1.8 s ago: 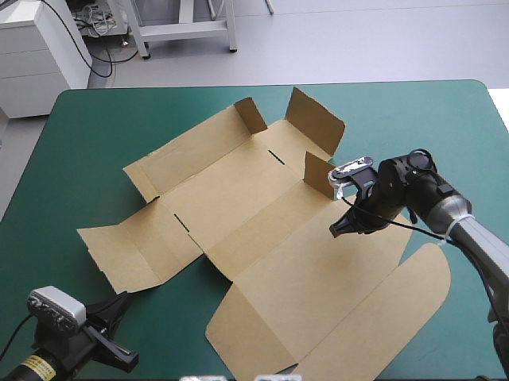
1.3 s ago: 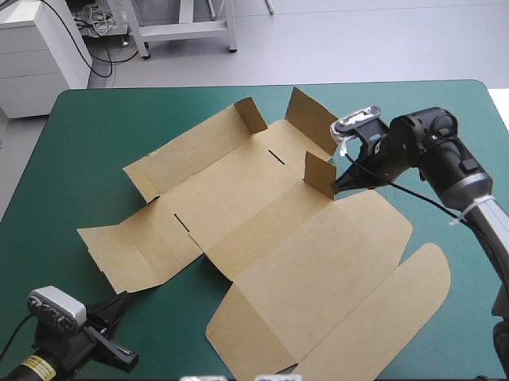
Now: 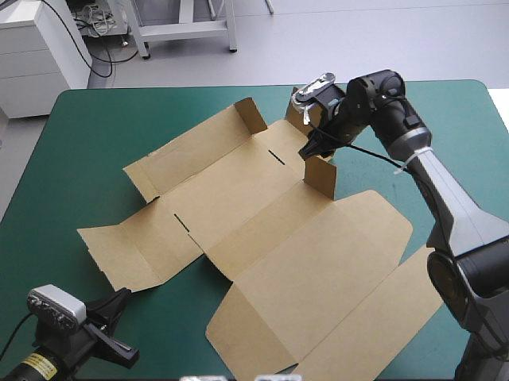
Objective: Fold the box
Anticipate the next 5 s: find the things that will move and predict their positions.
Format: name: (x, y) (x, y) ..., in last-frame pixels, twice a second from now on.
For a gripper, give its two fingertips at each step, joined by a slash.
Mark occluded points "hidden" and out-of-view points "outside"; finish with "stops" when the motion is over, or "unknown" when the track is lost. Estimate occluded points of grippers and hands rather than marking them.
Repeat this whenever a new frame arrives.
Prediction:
brown cardboard box: (280, 241) (280, 241) (280, 241) (278, 234) (275, 232) (264, 247) (259, 262) (266, 259) stops
right gripper: (327, 142)/(326, 156) (316, 152)/(312, 168) (320, 169)/(313, 181) (316, 166)/(311, 174) (310, 166)/(307, 170) (292, 176)/(290, 181) (279, 186)/(278, 191) (277, 178)/(275, 191) (275, 163)/(273, 183) (303, 138)/(307, 161) (347, 155)/(352, 176)

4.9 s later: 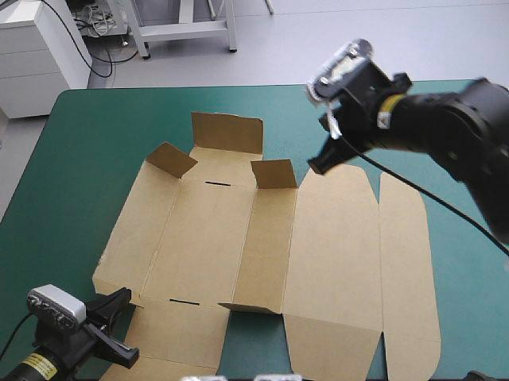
left gripper: (125, 288)/(130, 291) (125, 288)/(130, 291) (125, 288)/(133, 293) (125, 286)/(146, 299) (130, 274)/(159, 293) (160, 242)/(169, 253) (132, 222)/(136, 238) (117, 220)/(119, 233) (123, 227)/(125, 237) (134, 238)/(135, 245) (144, 248)/(145, 252)
right gripper: (324, 119)/(332, 146) (405, 243)/(404, 249) (407, 295)/(403, 300) stops

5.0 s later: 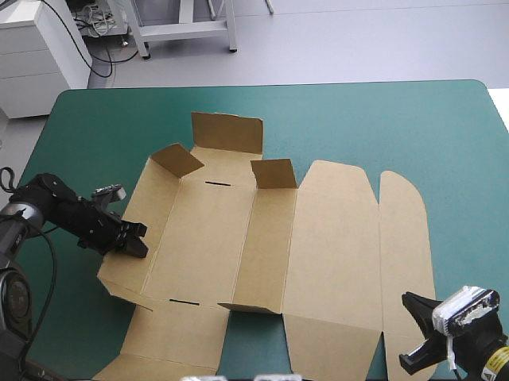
left gripper: (144, 248)/(146, 252) (163, 216)/(164, 220) (182, 185)/(183, 188) (197, 172)/(199, 176) (211, 173)/(212, 177) (224, 174)/(225, 179) (230, 175)/(230, 179) stops
right gripper: (406, 293)/(402, 298) (407, 293)/(403, 298) (407, 293)/(403, 298) (408, 292)/(402, 298) (410, 292)/(400, 299) (412, 291)/(398, 300) (405, 259)/(392, 270) (393, 206)/(383, 218) (381, 153)/(374, 167) (374, 133)/(369, 145) (369, 134)/(367, 143)

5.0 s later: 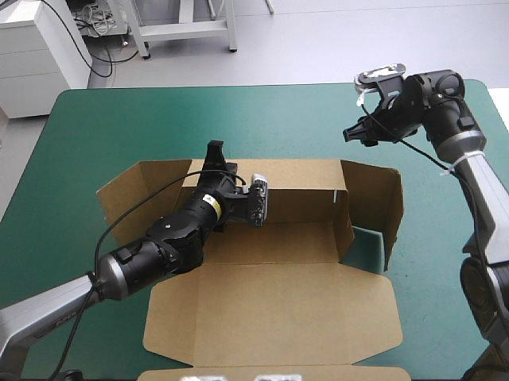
brown cardboard box: (265, 266) (262, 267) (260, 268) (256, 269) (253, 270) (249, 271) (248, 271) (247, 271) (249, 270) (251, 267) (256, 264)
left gripper: (229, 175)/(229, 179) (229, 175)/(229, 179) (229, 175)/(229, 179) (229, 175)/(229, 179) (229, 175)/(229, 179) (228, 175)/(228, 179) (228, 175)/(228, 179) (228, 175)/(228, 179) (233, 174)/(232, 188) (241, 174)/(239, 202) (246, 179)/(245, 214)
right gripper: (369, 134)/(367, 143) (363, 160)/(361, 166) (359, 181)/(358, 187) (353, 199)/(352, 204) (346, 217)/(345, 222) (340, 234)/(338, 239) (331, 225)/(329, 230) (328, 217)/(325, 222) (329, 213)/(326, 216) (332, 210)/(327, 212) (336, 204)/(331, 206)

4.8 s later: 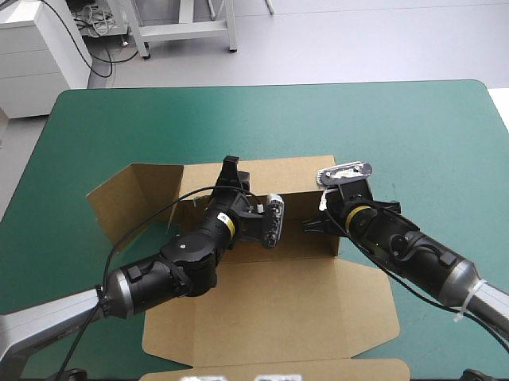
brown cardboard box: (253, 266) (259, 261) (266, 256) (287, 256) (296, 250) (292, 248) (292, 248) (292, 248) (292, 248) (292, 247) (304, 243)
left gripper: (245, 174)/(243, 210) (248, 185)/(249, 220) (251, 197)/(255, 231) (161, 130)/(197, 171) (104, 155)/(138, 172) (95, 250)/(115, 258) (91, 288)/(100, 292) (94, 297)/(101, 300) stops
right gripper: (333, 208)/(328, 210) (339, 200)/(334, 202) (344, 191)/(339, 194) (355, 178)/(350, 180) (355, 165)/(351, 167) (349, 164)/(345, 166) (354, 164)/(341, 168) (369, 136)/(352, 143) (376, 166)/(353, 172) (362, 185)/(350, 188) (360, 176)/(354, 178)

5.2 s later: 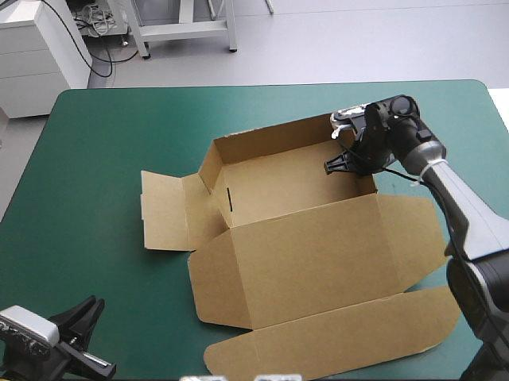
brown cardboard box: (309, 240) (324, 202) (330, 202) (335, 202) (336, 201) (336, 200) (336, 201) (337, 202) (338, 204) (337, 203) (336, 199)
left gripper: (93, 296)/(103, 301) (82, 292)/(120, 309) (76, 247)/(111, 259) (69, 201)/(102, 207) (52, 170)/(71, 180) (97, 188)/(100, 199) (160, 176)/(162, 184) (200, 172)/(202, 177) (214, 160)/(215, 165) (212, 146)/(213, 151) (213, 133)/(214, 138)
right gripper: (361, 171)/(356, 172) (407, 143)/(401, 145) (415, 142)/(410, 144) (422, 142)/(417, 144) (422, 142)/(417, 144) (422, 142)/(417, 144) (422, 142)/(417, 144) (418, 142)/(413, 144) (405, 142)/(400, 143) (398, 138)/(392, 139) (394, 133)/(388, 135)

